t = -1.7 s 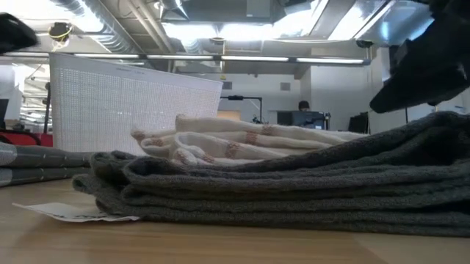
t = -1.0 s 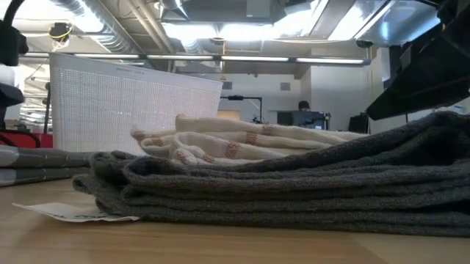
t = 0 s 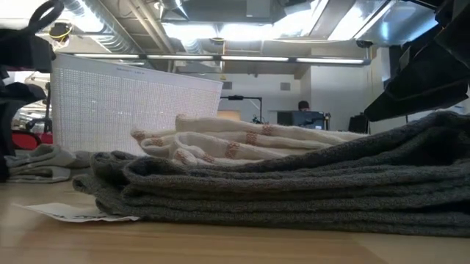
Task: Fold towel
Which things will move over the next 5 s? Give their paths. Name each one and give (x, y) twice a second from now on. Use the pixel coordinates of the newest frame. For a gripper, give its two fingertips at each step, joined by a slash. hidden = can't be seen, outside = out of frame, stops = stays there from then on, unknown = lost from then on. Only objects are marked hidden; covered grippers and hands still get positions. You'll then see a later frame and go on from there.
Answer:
gray checked towel: (57, 164) (80, 155) (104, 145) (144, 130) (211, 107) (228, 95) (232, 85) (233, 78) (224, 82) (224, 69) (232, 60)
cream towel with reddish stripes: (246, 144) (246, 144) (246, 144) (247, 145) (251, 146) (248, 145) (243, 145) (239, 144) stops
dark gray towel: (290, 185) (290, 185) (290, 185) (292, 184) (296, 182) (292, 182) (286, 182) (280, 182) stops
robot's left gripper: (4, 185)/(3, 186) outside (61, 120)/(60, 120) (191, 114)/(191, 114) (228, 80)/(228, 80) (255, 57)/(255, 57) (248, 35)/(248, 35) (244, 21)/(244, 19) (228, 32)/(228, 32) (236, 6)/(236, 5) outside
robot's right gripper: (385, 94)/(366, 117) (381, 82)/(362, 109) (376, 77)/(358, 105) (377, 80)/(359, 106) (426, 140)/(393, 156) (392, 189)/(392, 185) (363, 190)/(370, 185) stops

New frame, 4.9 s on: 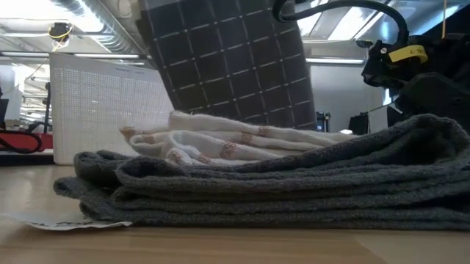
gray checked towel: (229, 59) (241, 65) (252, 73) (258, 92) (264, 111) (275, 130) (316, 141) (334, 143) stops
cream towel with reddish stripes: (236, 143) (236, 143) (236, 143) (234, 144) (231, 146) (241, 148) (294, 151) (314, 151) stops
dark gray towel: (278, 184) (278, 184) (277, 184) (277, 184) (277, 184) (284, 179) (327, 168) (345, 166) stops
robot's left gripper: outside (272, 19)/(275, 12) (294, 21)/(298, 12) (243, 8)/outside (142, 120)/(124, 113) (123, 107)/(99, 97) (126, 78)/(113, 73) (178, 62)/(173, 60) (163, 26)/(163, 26) (130, 30)/(130, 29) (104, 21)/(104, 20)
robot's right gripper: (362, 192)/(367, 187) (362, 192)/(367, 187) (364, 193)/(367, 186) (437, 197)/(412, 187) (324, 48)/(313, 72) (240, 164)/(242, 161) (305, 169)/(302, 160) (309, 81)/(306, 87) (325, 65)/(325, 66) (345, 50)/(345, 51) (350, 57)/(350, 58)

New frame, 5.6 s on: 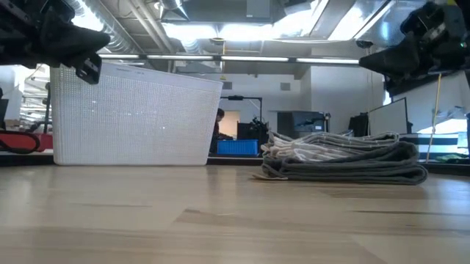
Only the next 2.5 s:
robot's right gripper: (360, 60)/(360, 60) (366, 79)/(366, 79) stops

